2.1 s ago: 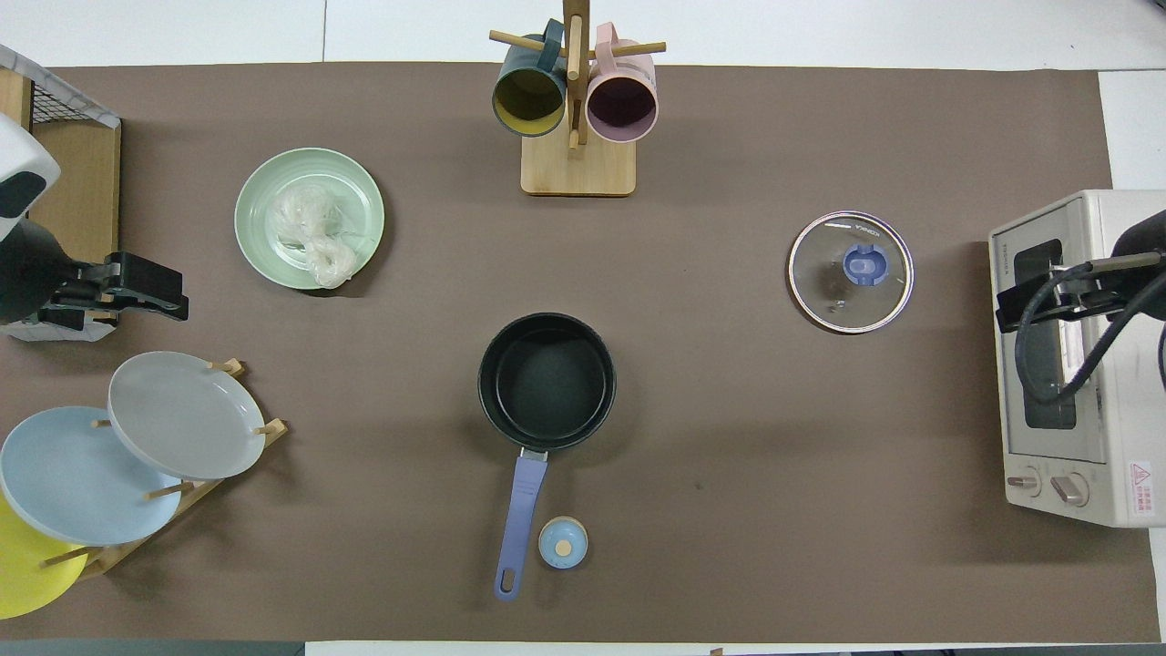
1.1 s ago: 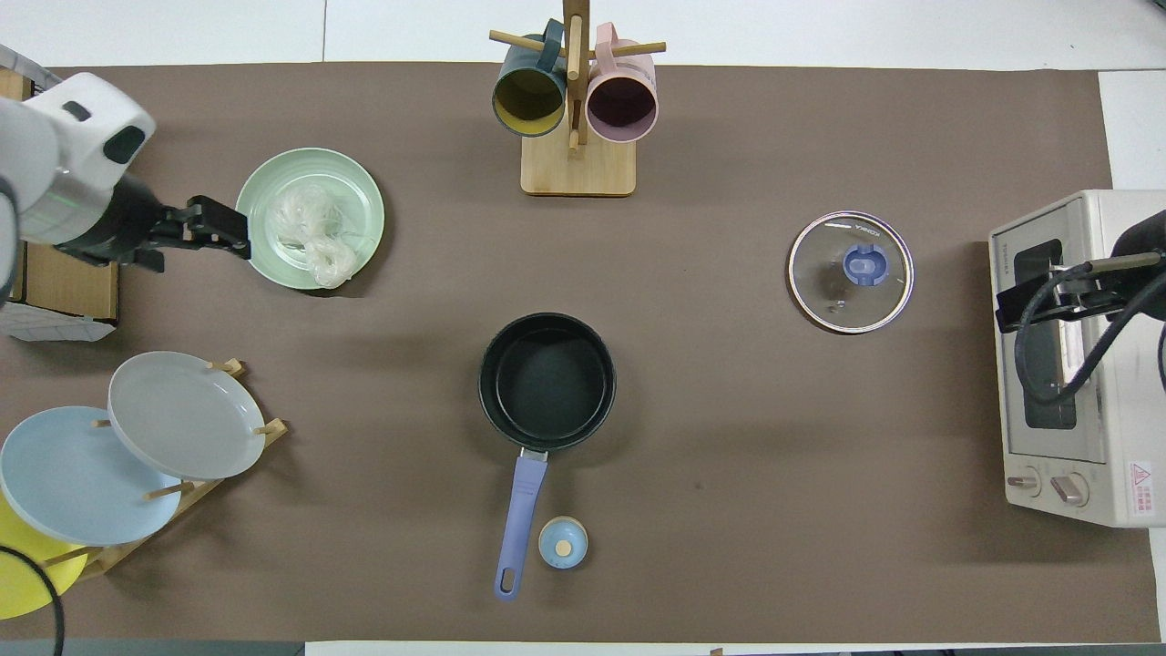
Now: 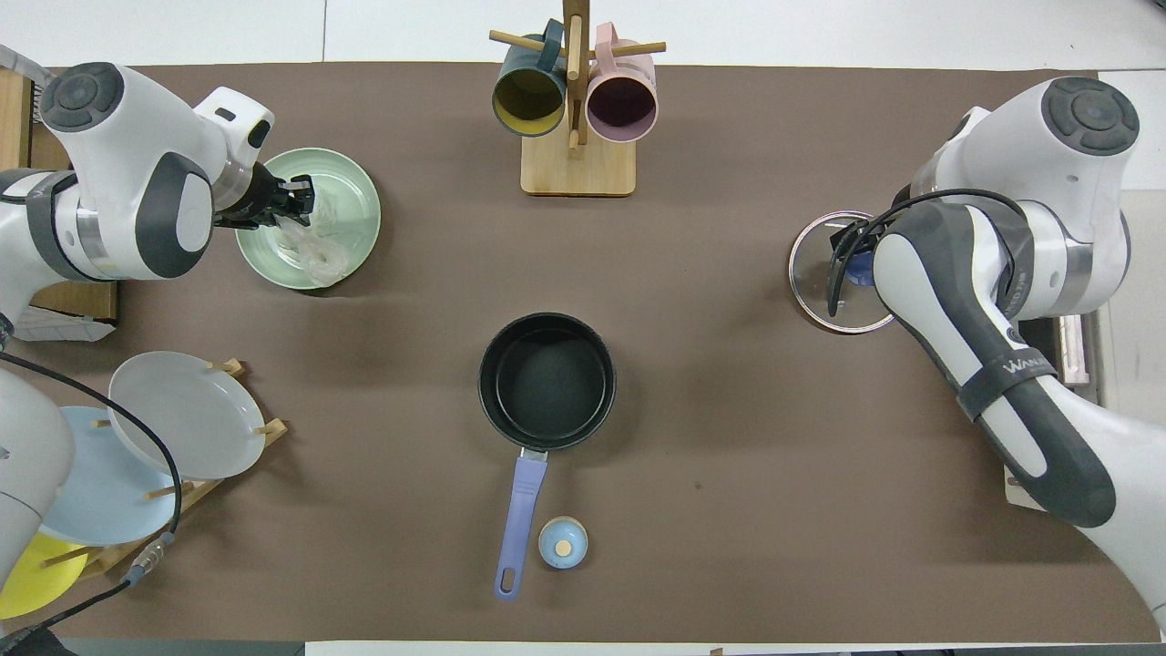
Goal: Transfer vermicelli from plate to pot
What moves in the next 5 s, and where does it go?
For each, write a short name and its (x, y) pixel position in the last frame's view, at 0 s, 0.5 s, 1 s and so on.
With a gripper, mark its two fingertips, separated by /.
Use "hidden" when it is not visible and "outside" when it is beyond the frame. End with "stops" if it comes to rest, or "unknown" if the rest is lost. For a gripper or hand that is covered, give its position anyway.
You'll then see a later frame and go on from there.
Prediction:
white vermicelli bundle: (313, 237) (307, 244) (414, 323) (526, 389) (552, 401) (550, 398) (539, 386) (539, 386) hidden hidden hidden
glass lid with blue knob: (851, 272) (851, 272) (851, 272) (849, 272) (841, 271) (804, 265) (676, 303) (554, 372) hidden hidden hidden
robot's left gripper: (303, 218)/(287, 224) (291, 210)/(279, 215) (387, 274)/(371, 283) (524, 369)/(510, 375) (534, 359)/(522, 365) (544, 360)/(506, 377) (357, 283)/(272, 304) (233, 283)/(145, 289) (223, 291)/(132, 297) (181, 269)/(82, 275) (182, 297)/(83, 303)
robot's right gripper: (908, 238)/(842, 253) (892, 247)/(830, 262) (884, 255)/(828, 269) (877, 258)/(834, 270) (876, 256)/(834, 269) (831, 242)/(785, 256) (709, 281)/(658, 290) (596, 339)/(544, 341) (575, 361)/(525, 363) (572, 366)/(522, 367) (568, 370)/(518, 370)

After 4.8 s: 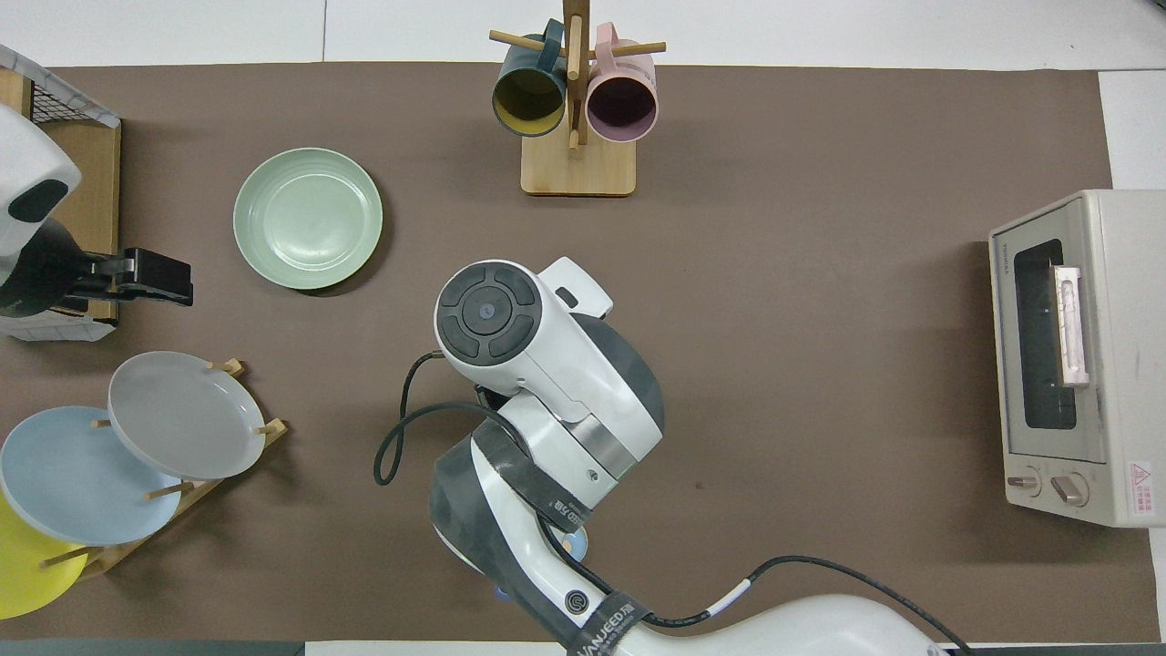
robot's left gripper: (182, 290)/(83, 296) (177, 301)/(78, 309) (173, 313)/(75, 322) (170, 314)/(72, 323) (181, 308)/(85, 315) (173, 298)/(75, 306) (165, 298)/(66, 307) stops
robot's right gripper: (568, 370)/(517, 369) (568, 371)/(518, 371) (565, 375)/(515, 374) (565, 376)/(515, 374) (573, 378)/(524, 376) (585, 376)/(517, 373) (680, 300)/(602, 294) (906, 258)/(810, 261) (1025, 293)/(926, 298) (1048, 317)/(953, 322) (1060, 306)/(963, 313)

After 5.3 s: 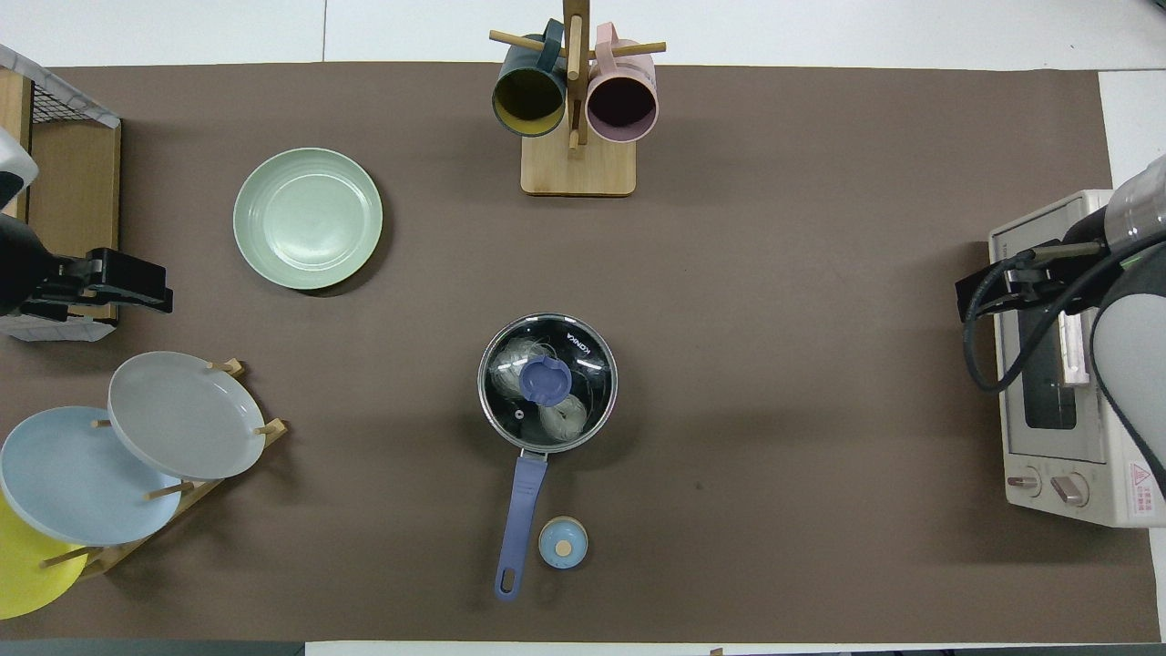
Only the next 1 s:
robot's right gripper: (1063, 304)/(965, 312) (1093, 300)/(993, 304) (1093, 300)/(994, 304)

